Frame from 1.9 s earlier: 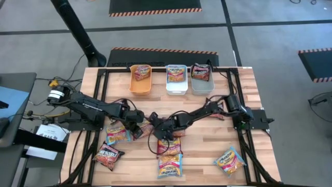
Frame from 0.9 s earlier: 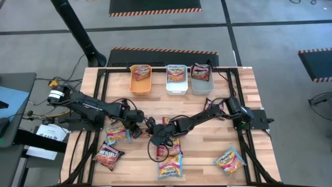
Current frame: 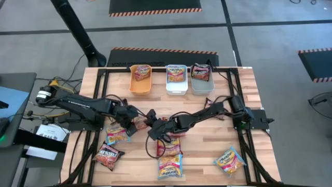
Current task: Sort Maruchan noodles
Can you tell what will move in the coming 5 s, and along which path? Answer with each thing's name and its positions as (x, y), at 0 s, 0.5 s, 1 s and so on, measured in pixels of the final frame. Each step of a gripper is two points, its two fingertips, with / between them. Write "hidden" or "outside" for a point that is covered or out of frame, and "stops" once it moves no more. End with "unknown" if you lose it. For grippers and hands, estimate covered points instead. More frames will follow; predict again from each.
red Maruchan noodle packet: (141, 123) (142, 121) (147, 119) (159, 121) (157, 123) (155, 123) (156, 126) (159, 124) (161, 115) (162, 106) (161, 101)
robot's left gripper: (134, 128)/(135, 129) (134, 124)/(134, 125) (134, 122)/(135, 123) (134, 121)/(135, 122) (134, 115)/(137, 119) (142, 116)/(144, 118) (145, 115)/(146, 117) (149, 114)/(150, 115) (153, 105)/(151, 104) (154, 98)/(151, 98) (153, 99)/(150, 98)
robot's right gripper: (146, 124)/(146, 124) (147, 122)/(147, 122) (154, 120)/(154, 120) (154, 120)/(154, 120) (155, 122)/(155, 122) (156, 121)/(156, 121) (160, 124)/(160, 124) (162, 127)/(162, 127) (164, 117)/(164, 117) (165, 112)/(165, 112) (165, 105)/(165, 105)

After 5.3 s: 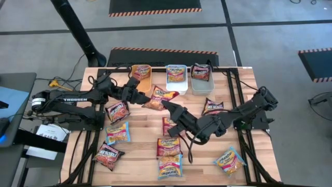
red Maruchan noodle packet: (160, 99) (159, 100) (159, 101) (158, 101) (157, 100) (158, 98) (158, 90) (152, 79) (145, 68) stops
robot's left gripper: (153, 100)/(150, 99) (153, 101)/(149, 100) (152, 103)/(148, 102) (152, 104)/(149, 104) (151, 104)/(151, 104) (152, 103)/(152, 103) (152, 93)/(152, 93) (150, 82)/(150, 83) (142, 72)/(142, 72) (135, 68)/(135, 68) (134, 70)/(134, 70)
robot's right gripper: (163, 101)/(163, 101) (162, 102)/(162, 102) (163, 104)/(163, 104) (162, 100)/(162, 100) (162, 100)/(162, 100) (165, 98)/(165, 97) (173, 94)/(173, 93) (182, 80)/(183, 78) (182, 75)/(183, 72) (183, 71)/(184, 69) (183, 71)/(184, 69)

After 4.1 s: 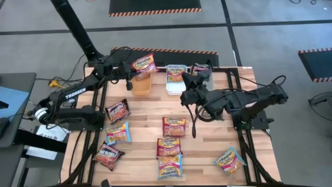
red Maruchan noodle packet: (144, 66) (143, 68) (143, 70) (142, 72) (142, 73) (142, 76) (141, 77) stops
robot's left gripper: (141, 71)/(141, 72) (134, 68)/(134, 68) (135, 71)/(135, 71) (138, 74)/(138, 75) (137, 74)/(138, 75) (136, 76)/(138, 80) (136, 73)/(138, 77) (134, 73)/(136, 77) (132, 67)/(135, 71) (133, 77)/(135, 81) (134, 76)/(136, 80)

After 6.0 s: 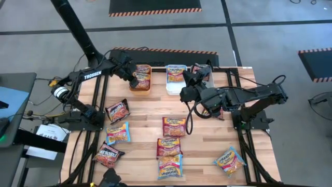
robot's right gripper: (183, 72)/(184, 70) (183, 72)/(185, 70) (181, 74)/(182, 71) (182, 103)/(182, 101) (200, 120)/(200, 118) (215, 137)/(216, 133) (224, 159)/(227, 151) (229, 168)/(232, 161) (228, 165)/(232, 158) (229, 166)/(232, 162) (229, 162)/(229, 162)

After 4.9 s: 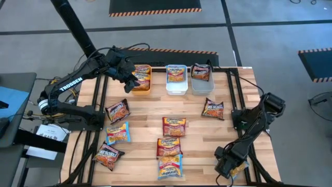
light blue Maruchan noodle packet: (232, 164) (221, 156) (205, 137) (188, 116) (181, 99) (179, 82) (176, 66) (176, 69) (176, 72) (176, 74) (176, 75)
robot's right gripper: (229, 163)/(229, 163) (221, 156)/(221, 155) (206, 140)/(206, 140) (187, 117)/(187, 117) (177, 92)/(177, 92) (181, 68)/(181, 68) (177, 64)/(177, 64) (175, 70)/(175, 70) (177, 72)/(177, 72) (177, 75)/(177, 75) (176, 76)/(179, 75)

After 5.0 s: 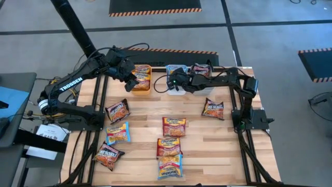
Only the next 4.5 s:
robot's right gripper: (176, 76)/(179, 75) (177, 77)/(181, 75) (172, 84)/(175, 82) (174, 88)/(177, 86) (176, 84)/(179, 82) (175, 82)/(178, 80) (176, 85)/(179, 83) (188, 93)/(190, 90) (202, 109)/(206, 104) (213, 114)/(217, 108)

